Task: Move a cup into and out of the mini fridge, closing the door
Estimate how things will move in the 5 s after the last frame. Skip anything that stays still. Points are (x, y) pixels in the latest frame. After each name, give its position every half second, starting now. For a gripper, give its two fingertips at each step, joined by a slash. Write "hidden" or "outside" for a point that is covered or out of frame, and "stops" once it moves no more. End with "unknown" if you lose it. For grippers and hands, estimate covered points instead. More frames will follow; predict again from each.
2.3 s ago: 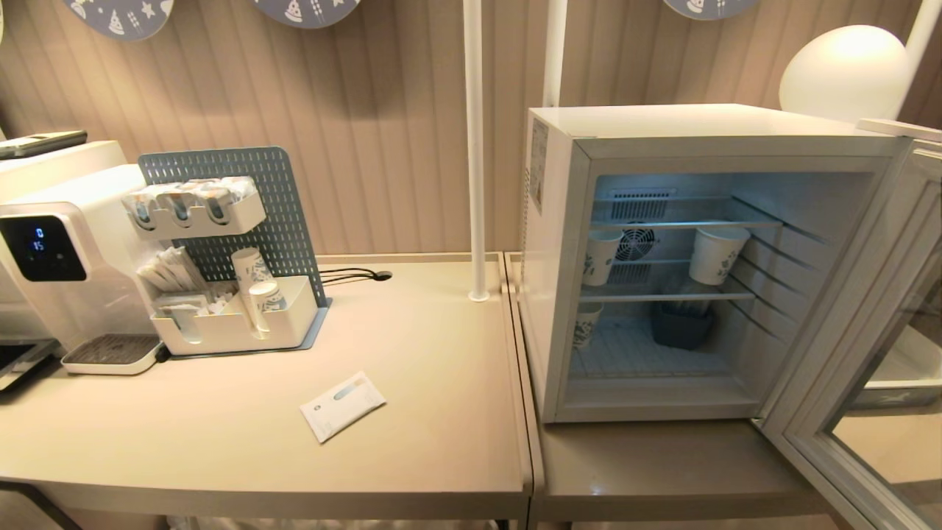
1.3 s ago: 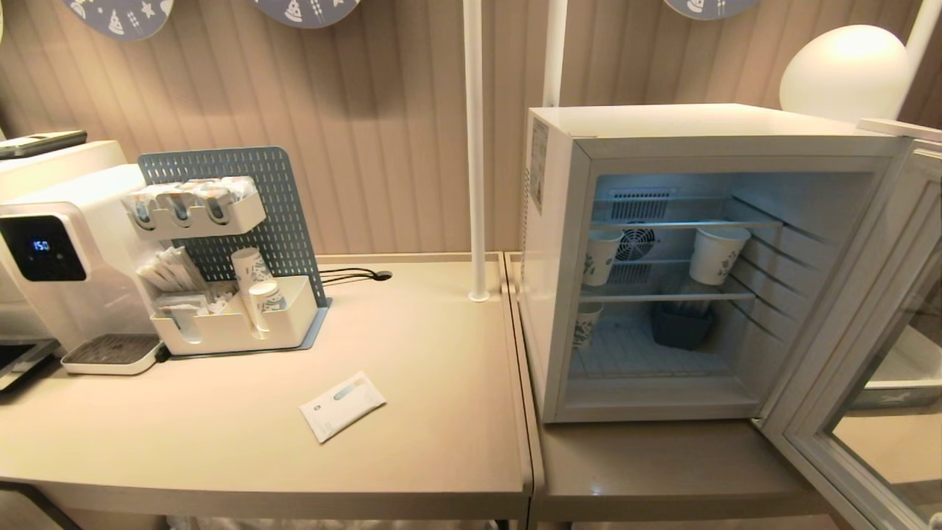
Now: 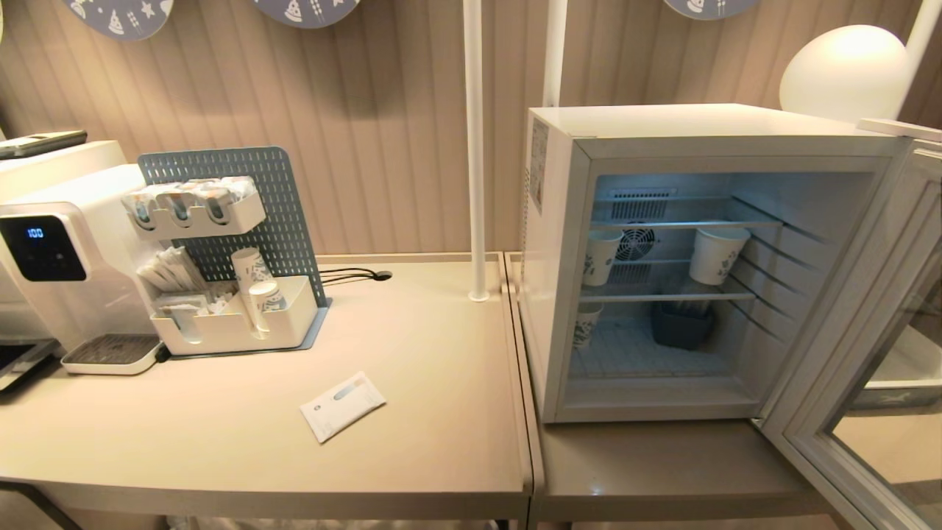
small white yogurt cup: hidden hidden hidden hidden hidden (902, 403) (795, 368) (714, 351) (673, 343) (658, 337) (652, 337)
robot's right gripper: outside outside outside outside/(689, 351) outside (921, 432)/(932, 422) (779, 385)/(792, 381) (698, 362)/(711, 359) (664, 359)/(676, 356) (644, 343)/(656, 342) (634, 350)/(646, 349)

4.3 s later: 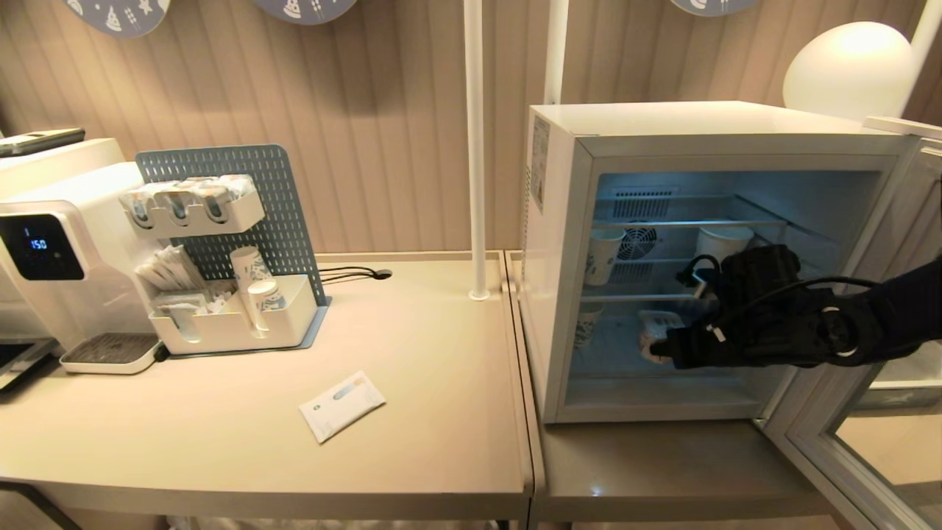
robot's right gripper: (651, 349)/(663, 347) (639, 348)/(652, 347) (631, 355)/(643, 354) (632, 358)/(643, 357) (634, 364)/(646, 363) (628, 372)/(656, 368) (626, 374)/(668, 368) (642, 358)/(693, 350) (710, 367)/(757, 361) (938, 398)/(941, 398) outside

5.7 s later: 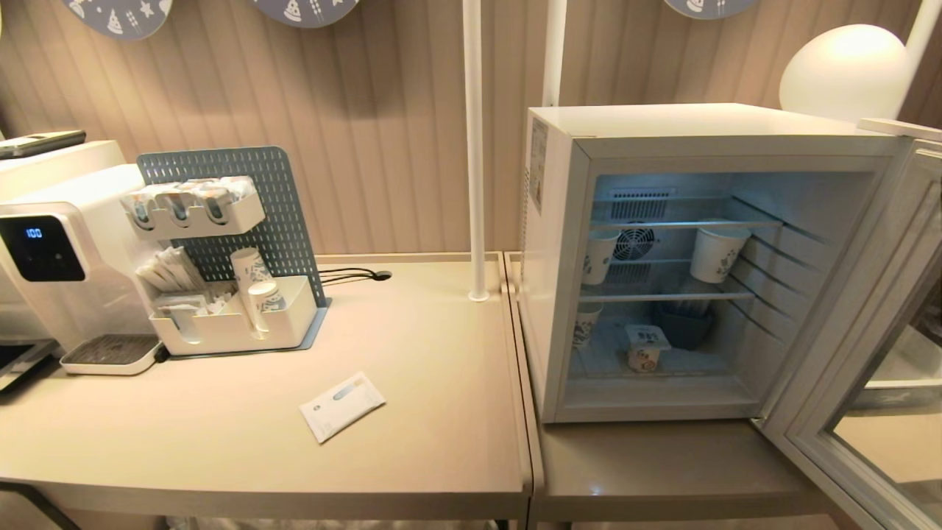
small white yogurt cup: (646, 347) (646, 347) (646, 347) (644, 345) (630, 328) (605, 299) (569, 298) (533, 298) (499, 299) (469, 301) (464, 302)
mini fridge door with glass window: (889, 350) (889, 350) (889, 350) (887, 348) (874, 333) (851, 309) (821, 308) (791, 308) (759, 308) (725, 308) (720, 309)

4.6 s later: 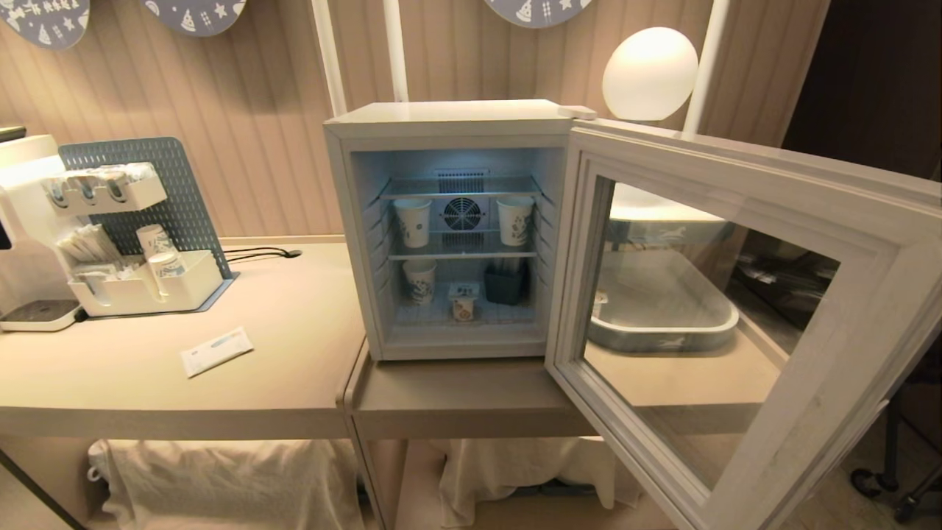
mini fridge door with glass window: (718, 308) (720, 309) (710, 312) (694, 316) (658, 318) (478, 284) (459, 253) stops
robot's right gripper: outside outside (839, 324)/(838, 324) (858, 369)/(855, 368) (675, 269)/(675, 269) (525, 220)/(526, 220) (510, 243)/(511, 243) (617, 242)/(619, 242) outside outside outside

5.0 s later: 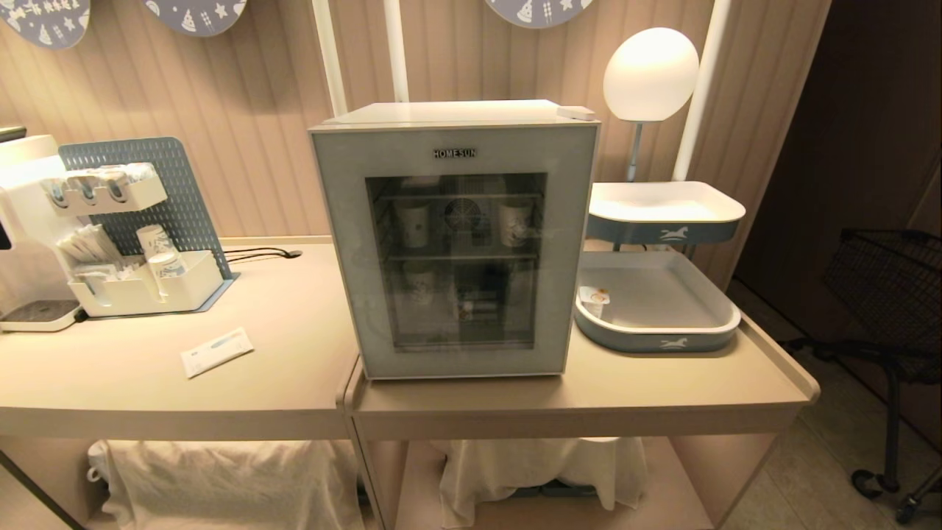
small white yogurt cup: (464, 302) (464, 302) (473, 303) (515, 302) (523, 302) (529, 315) stops
mini fridge door with glass window: (459, 253) (459, 253) (469, 255) (534, 253) (544, 253) (554, 267) stops
robot's left gripper: outside outside outside outside outside outside outside outside (77, 199)/(80, 197) (265, 295)/(271, 292) (312, 290)/(327, 291)

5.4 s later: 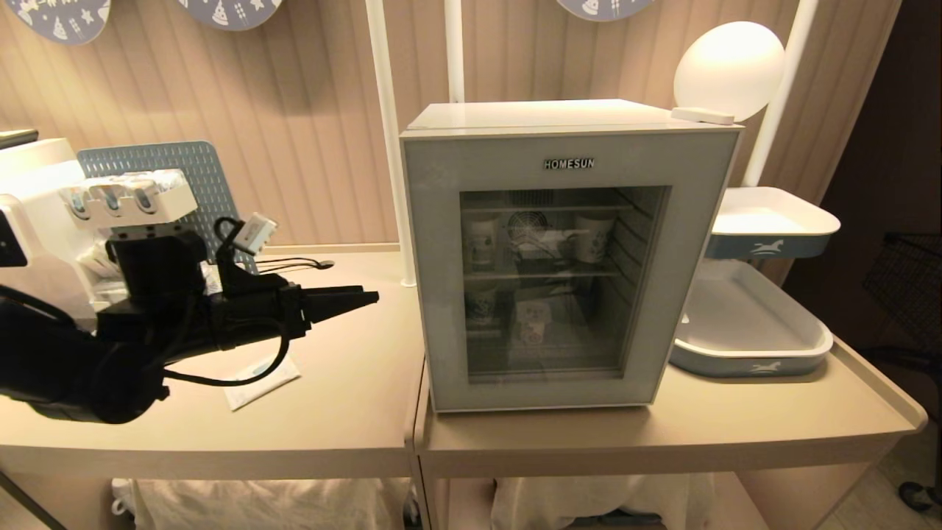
robot's left gripper: (358, 285)/(374, 292) (395, 300)/(413, 311) (410, 298)/(428, 310) (425, 297)/(444, 310) (435, 306)/(454, 320) (444, 319)/(455, 339) (439, 319)/(448, 342) (411, 306)/(421, 331) (411, 297)/(425, 317) (425, 299)/(441, 318) (432, 308)/(448, 328)

